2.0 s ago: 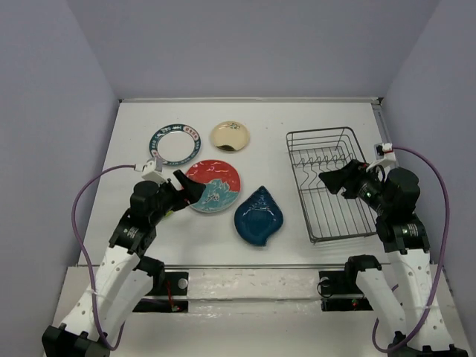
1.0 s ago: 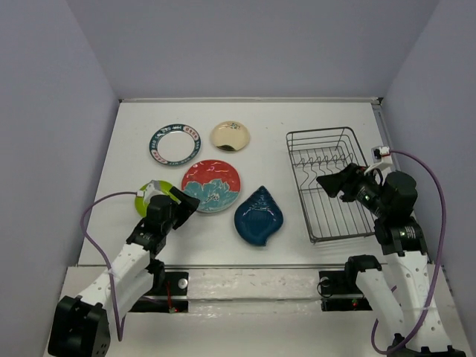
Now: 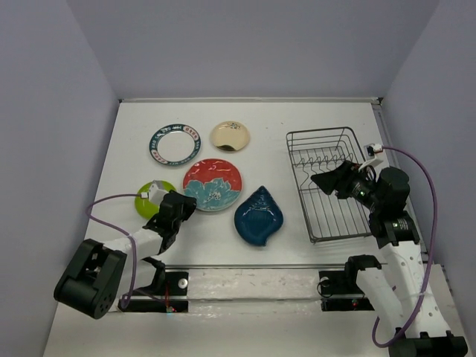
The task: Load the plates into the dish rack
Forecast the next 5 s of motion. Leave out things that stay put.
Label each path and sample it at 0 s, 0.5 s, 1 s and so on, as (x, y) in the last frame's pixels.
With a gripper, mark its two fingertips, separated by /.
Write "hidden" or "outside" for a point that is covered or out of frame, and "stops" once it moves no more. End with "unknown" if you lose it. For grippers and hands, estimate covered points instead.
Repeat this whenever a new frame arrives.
red and teal floral plate: (213, 185) (215, 183) (214, 178) (218, 154) (234, 157) (292, 140) (348, 129) (362, 132) (356, 141) (350, 153) (348, 157)
robot's left gripper: (191, 200)/(193, 198) (191, 191)/(191, 191) (190, 183)/(190, 183) (189, 164)/(189, 164) (198, 166)/(198, 166) (209, 143)/(212, 137) (214, 150)/(213, 149) (216, 168)/(221, 171) (215, 169)/(221, 175) (213, 170)/(221, 173) (209, 176)/(223, 177)
robot's right gripper: (311, 176)/(322, 176) (308, 173)/(318, 174) (248, 176)/(262, 172) (237, 168)/(251, 165) (244, 161)/(245, 161) (316, 135)/(318, 136) (363, 131)/(366, 132) (379, 130)/(382, 130) (370, 139)/(373, 138) (362, 150)/(365, 150) (352, 148)/(373, 151)

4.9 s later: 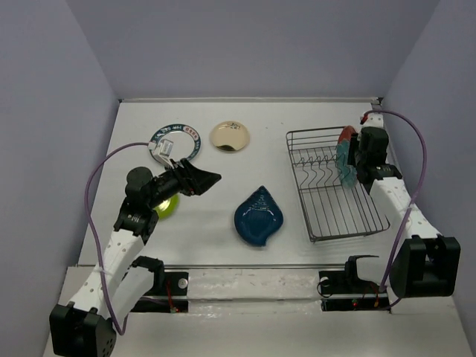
dark blue shell-shaped plate: (259, 216) (259, 216) (259, 216) (259, 216) (261, 212) (260, 191) (271, 183) (309, 142) (334, 138) (339, 146) (337, 150)
robot's left gripper: (207, 174)/(220, 175) (223, 195)/(239, 195) (226, 211)/(241, 212) (239, 213)/(244, 213) (241, 204)/(243, 204) (239, 182)/(241, 182) (232, 172)/(247, 174) (217, 159)/(227, 157) (209, 168)/(220, 165) (196, 171)/(213, 172) (195, 172)/(213, 172)
robot's right gripper: (356, 152)/(368, 153) (356, 140)/(382, 148) (347, 143)/(369, 150) (315, 168)/(332, 172) (294, 178)/(309, 177) (272, 189)/(285, 185) (283, 184)/(284, 184) (333, 135)/(335, 135) (351, 131)/(354, 131) (353, 135)/(355, 134) (347, 140)/(349, 139)

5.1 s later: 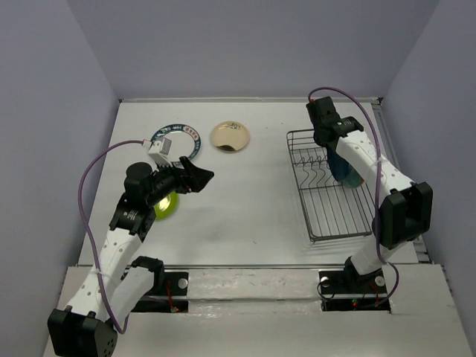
dark blue shell-shaped plate: (336, 151) (333, 154) (330, 159) stops
small beige plate: (230, 136) (230, 136) (230, 136) (230, 136) (230, 136) (230, 136) (233, 135) (248, 138) (271, 149) (275, 159) (294, 155)
robot's left gripper: (195, 172)/(213, 172) (196, 173)/(213, 173) (198, 175)/(216, 171) (203, 167)/(221, 160) (212, 155)/(230, 148) (210, 149)/(222, 141) (216, 146)/(224, 140) (223, 142)/(223, 142) (246, 148)/(246, 148) (250, 157)/(250, 157) (240, 159)/(256, 158)
robot's right gripper: (347, 143)/(348, 142) (341, 153)/(343, 152) (336, 155)/(341, 153) (323, 144)/(349, 143) (320, 150)/(344, 150) (305, 167)/(323, 164) (299, 169)/(314, 165) (293, 168)/(310, 165) (286, 154)/(303, 153) (284, 155)/(296, 154) (300, 152)/(300, 152)

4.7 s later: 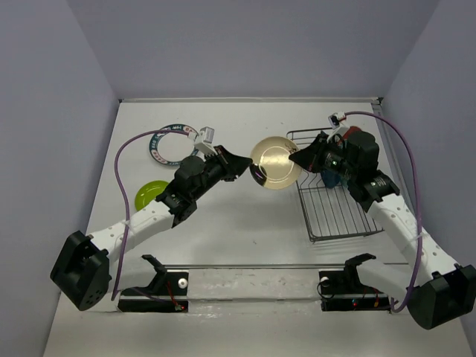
small beige plate: (276, 163) (308, 150) (323, 146) (326, 148) (328, 154) (326, 160) (323, 167) stops
robot's left gripper: (250, 159)/(251, 159) (227, 159)/(245, 161) (202, 163)/(226, 167) (192, 166)/(217, 170) (189, 166)/(214, 170) (188, 166)/(213, 171) (189, 166)/(214, 169) (185, 165)/(205, 160) (163, 158)/(174, 146) (148, 159)/(159, 144) (154, 159)/(163, 147)
robot's right gripper: (289, 156)/(290, 156) (321, 141)/(322, 141) (345, 137)/(345, 137) (336, 138)/(337, 138) (339, 142)/(339, 142) (334, 146)/(334, 146) (326, 152)/(329, 152) (308, 147)/(327, 144) (275, 164)/(290, 160) (271, 169)/(285, 164) (270, 169)/(282, 164)

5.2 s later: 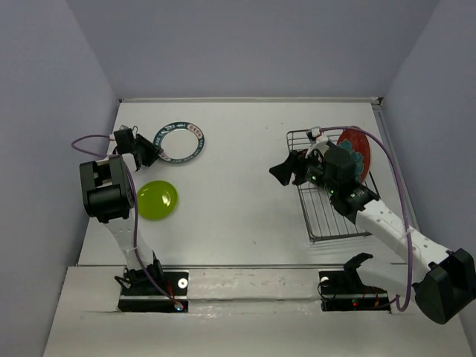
white plate with teal lettered rim: (178, 142) (185, 140) (230, 131) (251, 140) (293, 132) (321, 141) (321, 158) (318, 165) stops
robot's left gripper: (159, 155)/(162, 150) (166, 147)/(167, 147) (203, 135)/(203, 135) (211, 147)/(211, 147) (201, 148)/(210, 145) (199, 147)/(209, 144) (199, 147)/(208, 144) (199, 147)/(208, 144) (186, 141)/(197, 138) (164, 128)/(183, 131) (163, 147)/(186, 148)
robot's right gripper: (269, 169)/(281, 165) (262, 169)/(274, 165) (250, 154)/(265, 150) (261, 149)/(263, 149) (310, 134)/(311, 134) (344, 139)/(344, 139) (339, 154)/(339, 154) (327, 161)/(335, 160) (307, 149)/(325, 148) (198, 178)/(209, 176) (173, 192)/(182, 192)

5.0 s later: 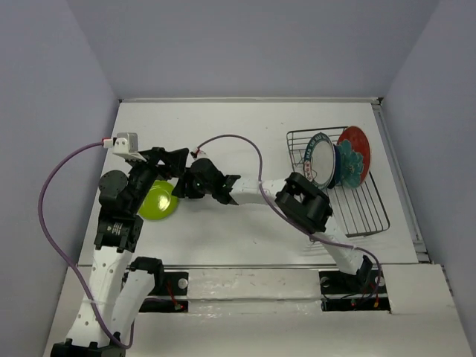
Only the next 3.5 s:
lime green plate: (156, 200) (163, 203) (230, 140) (306, 135) hidden hidden (306, 167) (307, 168)
robot's right gripper: (173, 192)/(182, 192) (173, 196)/(173, 196) (254, 129)/(254, 129) (328, 132)/(328, 132) (324, 146)/(324, 146) (331, 144)/(331, 144) (325, 150)/(325, 150) (312, 147)/(333, 144)

